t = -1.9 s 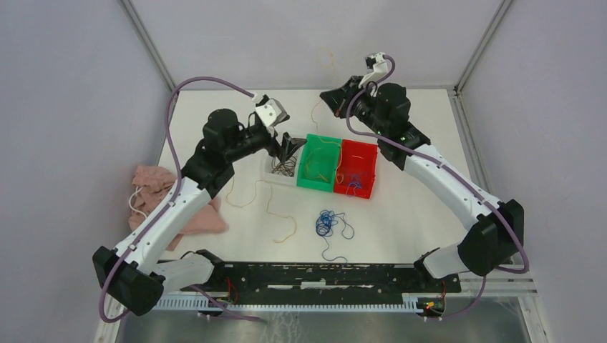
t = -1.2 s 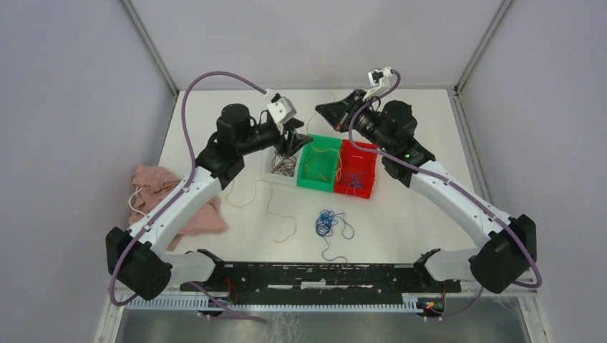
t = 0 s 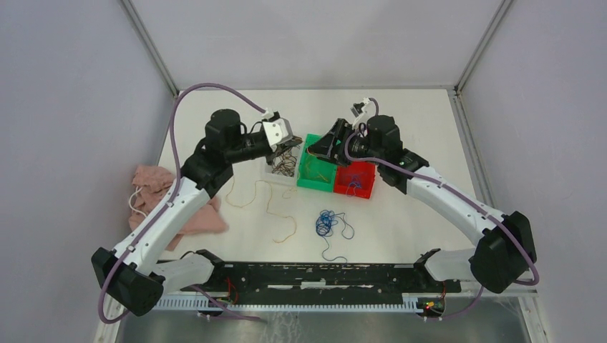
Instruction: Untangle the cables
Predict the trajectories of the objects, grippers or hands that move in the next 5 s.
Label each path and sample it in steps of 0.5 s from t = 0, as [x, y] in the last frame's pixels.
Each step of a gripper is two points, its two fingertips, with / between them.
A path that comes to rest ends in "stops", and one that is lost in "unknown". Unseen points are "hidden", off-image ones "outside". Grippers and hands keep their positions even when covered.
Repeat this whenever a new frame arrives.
yellow cable: [316, 152] [316, 153] [312, 162] [307, 172] [312, 170] [315, 168] [316, 169] stops
robot's left gripper: [302, 140]/[302, 140] [297, 148]/[297, 148] [297, 149]/[297, 149] [300, 158]/[300, 158] [308, 145]/[308, 145] [327, 119]/[327, 119] [325, 126]/[325, 126] [319, 137]/[319, 137] [321, 146]/[321, 146] [319, 156]/[319, 156] [321, 149]/[324, 160]
robot's right gripper: [307, 150]/[317, 156] [325, 168]/[339, 173] [331, 171]/[343, 174] [324, 141]/[331, 143] [315, 150]/[322, 151] [323, 143]/[329, 145] [324, 143]/[329, 145] [341, 141]/[347, 143] [360, 143]/[369, 148] [389, 136]/[397, 143] [388, 143]/[397, 149]

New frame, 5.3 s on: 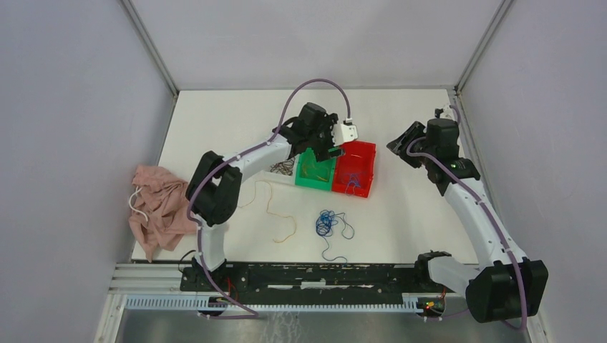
yellow cable: [264, 206] [264, 206] [264, 206] [264, 206] [264, 206] [264, 205] [267, 196] [272, 178] [284, 169] [288, 149] [290, 125]
robot's left gripper: [329, 132]/[334, 154] [317, 140]/[321, 163] [278, 132]/[283, 156] [254, 175]/[262, 193] [256, 180]/[259, 186] [254, 177]/[261, 191] [257, 190]/[258, 191] [274, 163]/[274, 163] [284, 151]/[284, 151] [291, 144]/[291, 144] [292, 123]/[292, 123]
robot's right gripper: [389, 145]/[398, 151] [386, 145]/[396, 151] [374, 145]/[387, 153] [360, 150]/[375, 156] [359, 149]/[372, 154] [357, 147]/[371, 151] [359, 147]/[372, 151] [331, 158]/[342, 152] [292, 178]/[304, 159] [278, 170]/[295, 154] [281, 144]/[282, 143]

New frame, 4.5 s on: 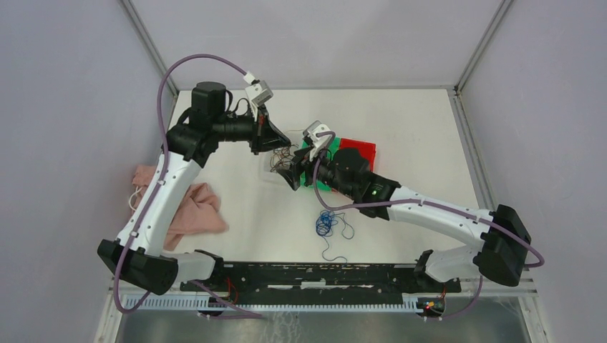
yellow cable: [288, 148] [290, 123] [291, 121] [318, 159] [333, 157] [332, 157] [327, 158] [323, 158] [319, 160] [318, 164] [319, 165]
robot's left gripper: [291, 143]/[291, 143] [292, 120]/[292, 120] [284, 115]/[284, 115] [305, 145]/[305, 145] [322, 136]/[322, 136] [326, 135]/[326, 135] [322, 138]/[322, 138] [313, 135]/[313, 135] [308, 135]/[308, 135] [314, 142]/[314, 142] [318, 154]/[318, 154]
robot's right gripper: [277, 168]/[294, 152] [281, 143]/[281, 143] [299, 172]/[315, 154] [329, 141]/[347, 136] [335, 139]/[350, 137] [335, 139]/[344, 138] [326, 137]/[329, 136] [320, 135]/[320, 135] [313, 143]/[315, 143] [323, 150]/[331, 151] [355, 150]/[359, 150]

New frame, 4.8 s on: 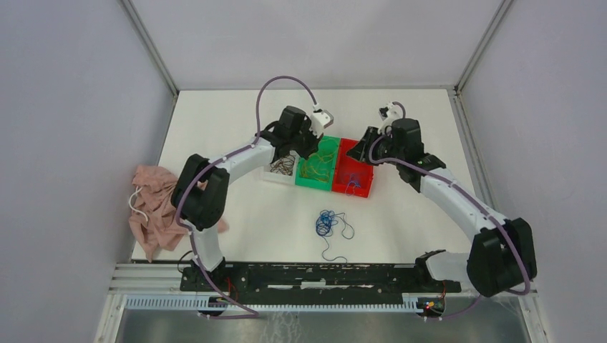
robot's left gripper: [318, 150]/[318, 150] [320, 157]/[320, 157] [319, 160]/[319, 160] [323, 141]/[330, 153] [317, 138]/[327, 159] [308, 134]/[317, 154] [284, 109]/[296, 125] [262, 110]/[278, 124] [256, 107]/[272, 120] [246, 105]/[263, 119] [243, 108]/[260, 121]
robot's right gripper: [347, 153]/[351, 154] [358, 153]/[363, 153] [359, 155]/[364, 156] [357, 156]/[363, 156] [347, 161]/[353, 161] [330, 146]/[336, 148] [313, 158]/[315, 158] [313, 165]/[313, 165] [316, 163]/[316, 163] [308, 153]/[319, 149] [300, 146]/[311, 144]

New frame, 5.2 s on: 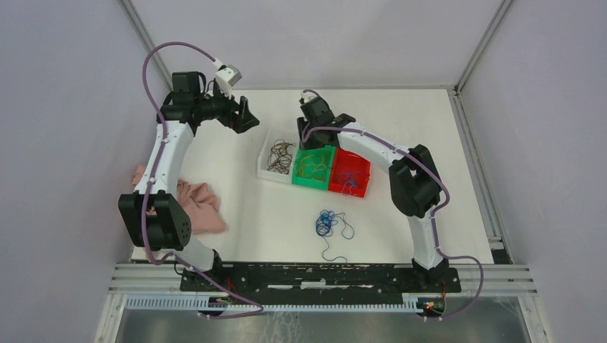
robot's left gripper: [242, 109]/[259, 121] [240, 111]/[256, 123] [240, 110]/[256, 123] [241, 110]/[257, 122] [239, 108]/[256, 121] [240, 111]/[256, 124] [239, 126]/[254, 139] stops
robot's right gripper: [302, 146]/[308, 145] [306, 144]/[306, 144] [310, 153]/[310, 153] [310, 159]/[316, 157] [305, 145]/[315, 142] [311, 151]/[328, 146] [344, 218]/[358, 214] [347, 227]/[354, 226] [342, 225]/[352, 223] [344, 220]/[350, 219] [339, 213]/[346, 213]

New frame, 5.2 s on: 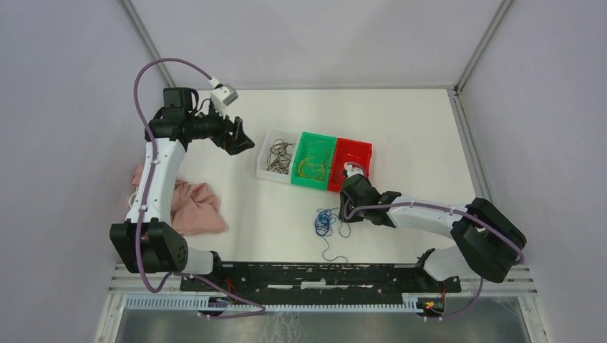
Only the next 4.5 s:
tangled blue cable: [328, 227] [324, 223] [303, 212] [283, 212] [286, 203] [284, 200] [284, 202] [282, 200] [285, 197] [297, 203]
robot's left gripper: [238, 130]/[254, 144] [240, 132]/[254, 148] [272, 170]/[278, 195] [277, 161]/[284, 185] [284, 168]/[284, 168] [283, 164]/[283, 164] [288, 164]/[288, 164] [290, 158]/[290, 158] stops
robot's right gripper: [340, 216]/[343, 216] [334, 199]/[334, 199] [303, 183]/[303, 183] [282, 184]/[282, 184] [274, 188]/[279, 186] [303, 173]/[311, 170] [285, 181]/[298, 176] [267, 183]/[281, 174] [280, 190]/[294, 183] [306, 188]/[322, 179]

